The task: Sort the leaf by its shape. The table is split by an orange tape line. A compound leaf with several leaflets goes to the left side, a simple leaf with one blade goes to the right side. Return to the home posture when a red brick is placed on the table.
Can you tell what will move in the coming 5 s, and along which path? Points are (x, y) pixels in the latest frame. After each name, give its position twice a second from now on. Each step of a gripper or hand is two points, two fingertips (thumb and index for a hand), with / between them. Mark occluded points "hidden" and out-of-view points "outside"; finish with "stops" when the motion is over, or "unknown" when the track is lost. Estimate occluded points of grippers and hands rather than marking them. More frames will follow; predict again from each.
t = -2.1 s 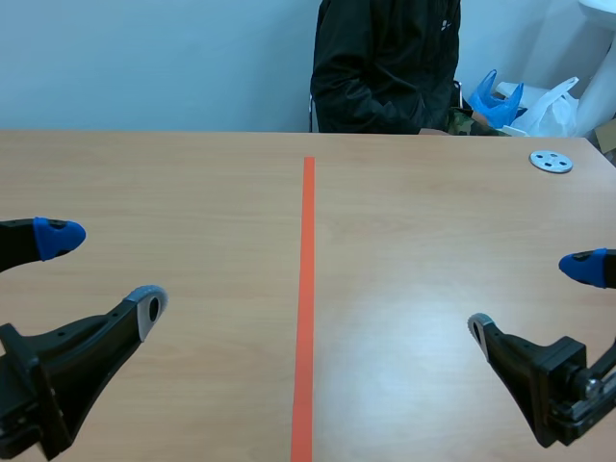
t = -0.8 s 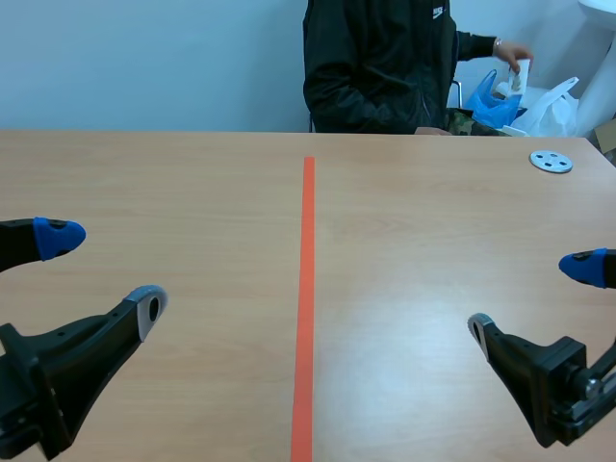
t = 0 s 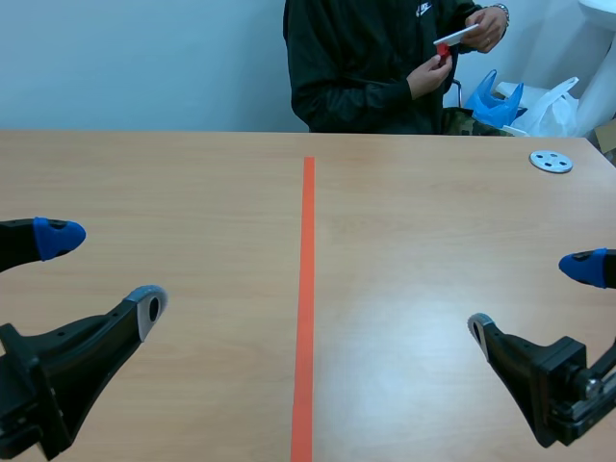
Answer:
white card with fern leaf on red base: (454, 38) (442, 35) (388, 100) (309, 299) (307, 328) (307, 328) (307, 328) (307, 328) (307, 329) (305, 335) (339, 323)
hand on the left: (439, 58)/(449, 57) (426, 54)/(442, 52) (371, 115)/(379, 124) (320, 284)/(288, 313) (350, 247)/(323, 272) (442, 59)/(450, 69) (454, 114)/(457, 128) (460, 119)/(461, 133) stops
hand on the right: (467, 23)/(463, 37) (497, 69)/(490, 84) (477, 135)/(500, 138) (479, 136)/(503, 138) (479, 136)/(503, 138) (474, 134)/(496, 137) (457, 129)/(467, 136) (453, 128)/(459, 136) (454, 128)/(463, 137) stops
robot's right gripper: (478, 327)/(562, 273) (478, 327)/(562, 273) (478, 327)/(562, 273) (478, 327)/(562, 273) (478, 327)/(562, 273) (475, 318)/(554, 262) (406, 323)/(465, 263) (344, 331)/(391, 270) (279, 377)/(319, 306) (292, 350)/(304, 329) (298, 339)/(300, 335)

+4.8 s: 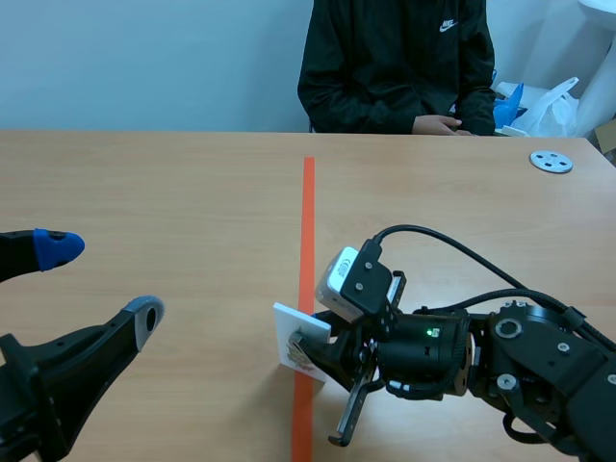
white card with fern leaf on red base: (302, 343) (395, 293) (488, 244) (561, 205) (556, 202) (544, 211) (531, 233) (530, 237) stops
robot's right gripper: (297, 342)/(299, 337) (341, 279)/(343, 275) (471, 213)/(474, 212) (564, 197)/(569, 196) (571, 183)/(576, 184) (539, 202)/(543, 202) (528, 222)/(533, 222) (527, 222)/(537, 222) (510, 199)/(556, 197) (526, 183)/(603, 169) (511, 204)/(595, 170)

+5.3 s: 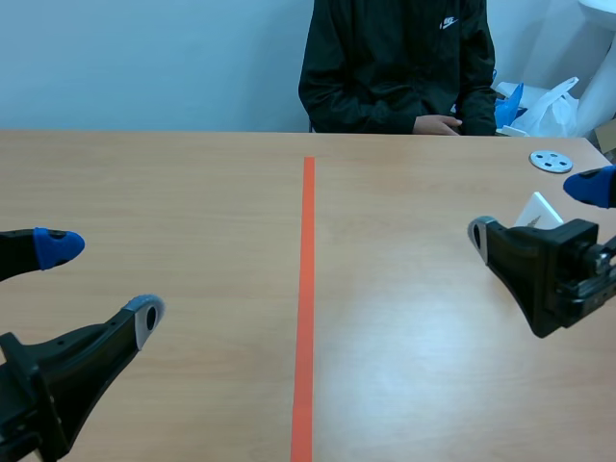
white card with maple leaf on light green base: hidden hidden hidden hidden hidden (491, 75) (433, 78) (367, 164) (301, 302) (305, 320) (305, 320)
hand on the left: (462, 121)/(460, 135) (463, 117)/(476, 131) (467, 123)/(477, 133) (470, 129)/(478, 135) (472, 117)/(480, 123) (463, 85)/(474, 92) (421, 86)/(432, 91) (365, 164)/(359, 184) (334, 249)/(298, 270) (363, 199)/(326, 218) outside
hand on the right: outside outside outside outside outside (501, 58)/(501, 71) (464, 51)/(460, 65) outside outside outside outside
robot's left gripper: (73, 246)/(144, 295) (73, 246)/(144, 294) (73, 246)/(144, 294) (73, 246)/(144, 294) (73, 246)/(144, 294) (73, 246)/(144, 294) (73, 246)/(144, 294) (73, 246)/(144, 294) (73, 246)/(144, 294) (73, 246)/(144, 294) (109, 233)/(174, 293)
robot's right gripper: (477, 234)/(563, 192) (437, 255)/(518, 213) (441, 259)/(519, 213) (428, 276)/(503, 223) stops

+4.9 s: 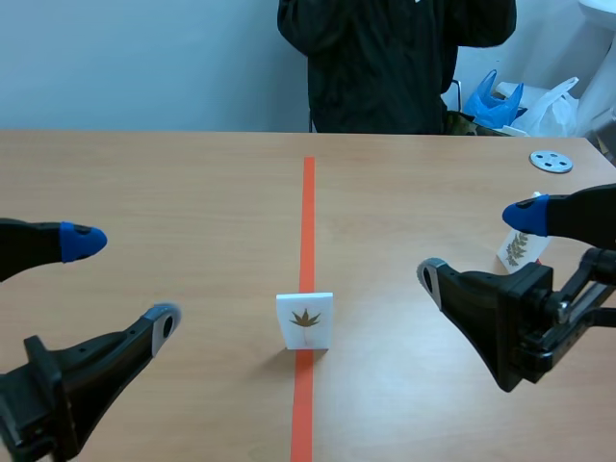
white card with maple leaf on light green base: (305, 320) (305, 320) (305, 320) (305, 320) (306, 321) (310, 323) (314, 326) (207, 229) (131, 213) (69, 225) (36, 235)
hand on the left: outside outside outside (445, 73)/(457, 89) (445, 113)/(452, 122) (445, 129)/(450, 135) stops
hand on the right: outside outside outside (432, 73)/(429, 85) (448, 116)/(451, 124) (454, 133)/(459, 140) stops
robot's left gripper: (95, 246)/(161, 305) (158, 267)/(211, 324) (213, 283)/(257, 338) (260, 290)/(305, 342) (294, 297)/(330, 339) (312, 319)/(324, 334) (318, 325)/(319, 326) (218, 197)/(219, 198) (72, 170)/(73, 170) (31, 203)/(33, 202) (25, 230)/(26, 230)

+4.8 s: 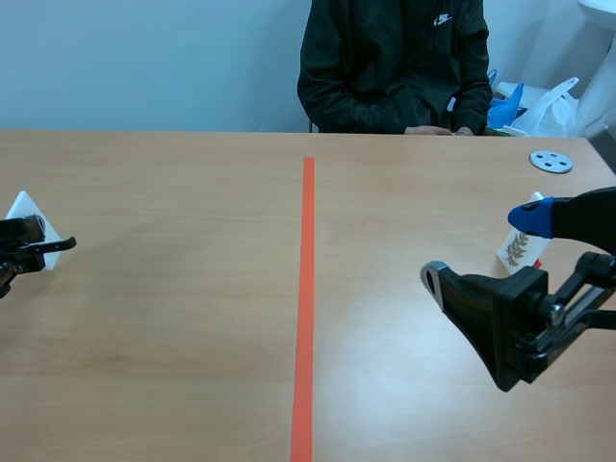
white card with maple leaf on light green base: (32, 232) (43, 239) (55, 246) (60, 249) stops
white card with leaflet sprig on green base: hidden hidden hidden hidden hidden hidden hidden hidden (467, 63) (424, 128) (370, 210)
hand on the left: (445, 129)/(450, 135) (445, 129)/(450, 135) (445, 129)/(450, 135) (447, 129)/(451, 135) (450, 129)/(453, 135) (452, 130)/(456, 135) (453, 127)/(460, 131) (454, 101)/(466, 106) (456, 75)/(471, 82) (421, 128)/(424, 139) (378, 200)/(363, 217)
hand on the right: (454, 133)/(459, 140) (454, 133)/(459, 140) (454, 133)/(459, 140) (456, 126)/(461, 135) (460, 114)/(464, 126) (479, 116)/(485, 127) (510, 129)/(521, 133) (497, 93)/(500, 101) (484, 57)/(480, 69) outside outside
robot's left gripper: (27, 219)/(28, 219) (40, 233)/(43, 233) (44, 236)/(59, 234) outside/(59, 191) (78, 175)/(148, 208) (142, 183)/(222, 237) (141, 201)/(221, 250) (138, 237)/(213, 287) (139, 238)/(215, 287) (140, 237)/(215, 284) (140, 231)/(216, 277)

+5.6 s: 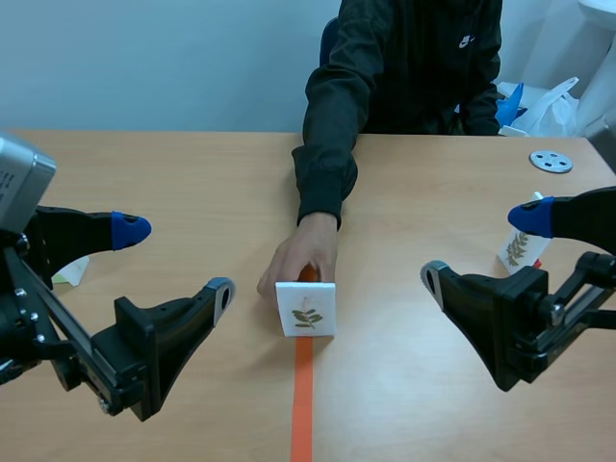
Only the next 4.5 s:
white card with leaflet sprig on green base: (306, 309) (306, 309) (306, 309) (306, 309) (306, 309) (306, 309) (306, 309) (301, 314) (313, 303) (362, 264)
hand on the left: (325, 287)/(290, 311) (370, 235)/(345, 253) (415, 183)/(399, 195) (460, 131)/(454, 138) stops
robot's right gripper: (430, 277)/(508, 225) (430, 278)/(508, 225) (436, 291)/(511, 242) (372, 310)/(435, 265) (321, 336)/(377, 287) (286, 338)/(337, 280) (273, 343)/(311, 300) (289, 329)/(302, 315) (302, 313)/(305, 310) (371, 271)/(375, 268)

